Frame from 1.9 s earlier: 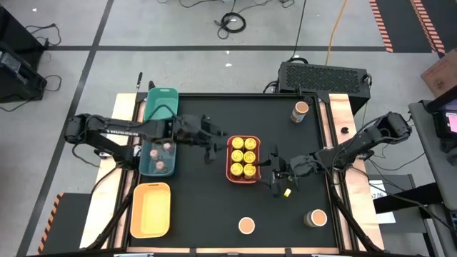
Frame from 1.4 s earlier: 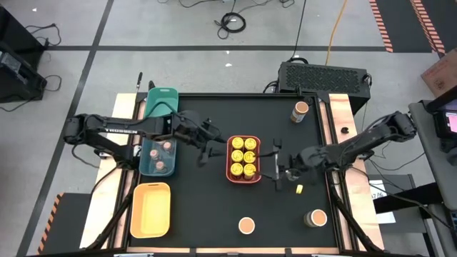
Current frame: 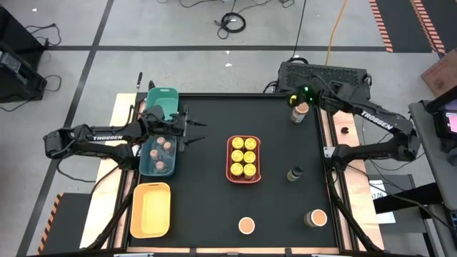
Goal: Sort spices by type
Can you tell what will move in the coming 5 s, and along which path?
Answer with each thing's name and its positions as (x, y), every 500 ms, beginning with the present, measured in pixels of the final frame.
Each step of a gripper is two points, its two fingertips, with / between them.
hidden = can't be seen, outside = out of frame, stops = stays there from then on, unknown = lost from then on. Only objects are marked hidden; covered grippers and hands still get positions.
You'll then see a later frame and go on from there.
clear spice jar with peach lid: (299, 112) (299, 112) (299, 112) (299, 112) (299, 112) (299, 112) (299, 112) (291, 114) (269, 117) (249, 120) (241, 125)
left gripper: (206, 138)/(208, 126) (206, 139)/(208, 127) (206, 140)/(208, 128) (206, 141)/(208, 129) (206, 141)/(208, 129) (206, 141)/(208, 129) (206, 141)/(208, 129) (204, 142)/(206, 130) (204, 140)/(206, 128) (212, 133)/(214, 122) (226, 133)/(228, 121)
right gripper: (290, 104)/(293, 94) (288, 105)/(293, 94) (287, 105)/(292, 95) (286, 106)/(293, 96) (288, 110)/(296, 100) (290, 114)/(299, 104) (292, 116)/(302, 108) (288, 118)/(290, 110) (272, 123)/(264, 113) (253, 127)/(246, 116) (247, 131)/(239, 119)

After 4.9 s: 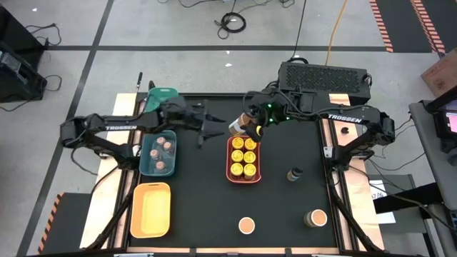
clear spice jar with peach lid: (241, 125) (242, 125) (242, 125) (243, 124) (243, 123) (243, 123) (243, 122) (219, 107) (188, 87) (177, 91) (166, 94)
left gripper: (225, 133)/(226, 121) (231, 132)/(232, 120) (235, 132)/(237, 119) (239, 132)/(239, 117) (242, 131)/(241, 116) (243, 131)/(242, 116) (243, 131)/(241, 117) (222, 114)/(214, 104) (194, 94)/(181, 87) (184, 96)/(171, 91) (173, 99)/(160, 96)
right gripper: (246, 131)/(239, 119) (247, 131)/(240, 120) (248, 131)/(241, 120) (249, 130)/(241, 119) (250, 130)/(242, 118) (250, 130)/(242, 117) (251, 132)/(241, 115) (254, 132)/(246, 116) (257, 132)/(252, 118) (254, 133)/(250, 118) (252, 134)/(248, 118)

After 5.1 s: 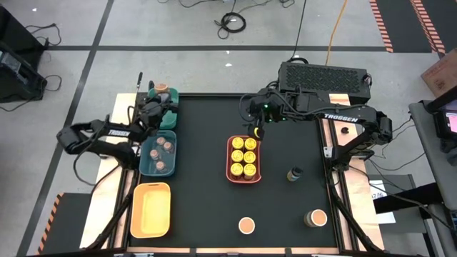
left gripper: (171, 99)/(158, 96) (172, 101)/(159, 98) (175, 105)/(162, 100) (176, 106)/(163, 101) (176, 106)/(163, 101) (175, 105)/(162, 100) (175, 105)/(162, 99) (175, 104)/(161, 99) (177, 104)/(159, 96) (177, 103)/(156, 94) (171, 98)/(154, 86)
right gripper: (251, 134)/(247, 119) (251, 138)/(246, 122) (250, 143)/(246, 127) stops

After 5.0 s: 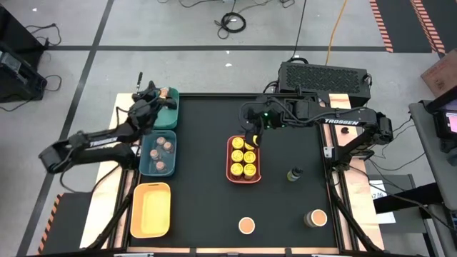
left gripper: (171, 98)/(154, 86) (190, 117)/(181, 103) (206, 132)/(203, 117) (206, 148)/(207, 129) (204, 168)/(210, 147) (207, 181)/(215, 159) (221, 205)/(233, 184) (231, 225)/(244, 205) (234, 230)/(245, 210) stops
right gripper: (248, 144)/(244, 128) (265, 120)/(261, 107) (275, 106)/(271, 95) (258, 138)/(255, 124) (252, 164)/(249, 148) (252, 171)/(247, 155) (253, 175)/(248, 159) (261, 192)/(254, 178) (271, 208)/(262, 194) (275, 211)/(265, 199) (275, 212)/(265, 199)

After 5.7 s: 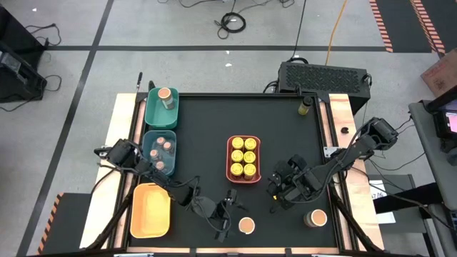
clear spice jar with peach lid: (246, 225) (246, 225) (246, 225) (246, 225) (246, 225) (246, 225) (245, 222) (241, 213) (206, 157) (164, 116) (157, 112)
left gripper: (240, 231)/(250, 211) (241, 231)/(251, 213) (241, 231)/(251, 213) (242, 230)/(250, 214) (243, 229)/(249, 216) (243, 228)/(249, 216) (241, 225)/(247, 213) (236, 218)/(241, 205) (208, 166)/(201, 154) (172, 124)/(159, 119) (166, 120)/(153, 115)

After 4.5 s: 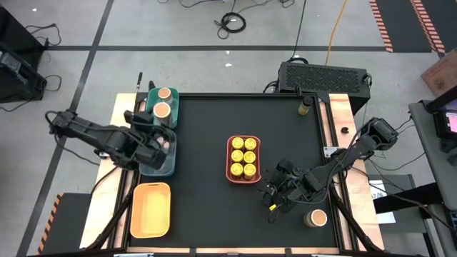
clear spice jar with peach lid: (164, 116) (157, 112) (154, 113) (164, 111) stops
left gripper: (172, 124)/(159, 119) (166, 120)/(153, 115) (163, 120)/(149, 115) (171, 117)/(159, 109) stops

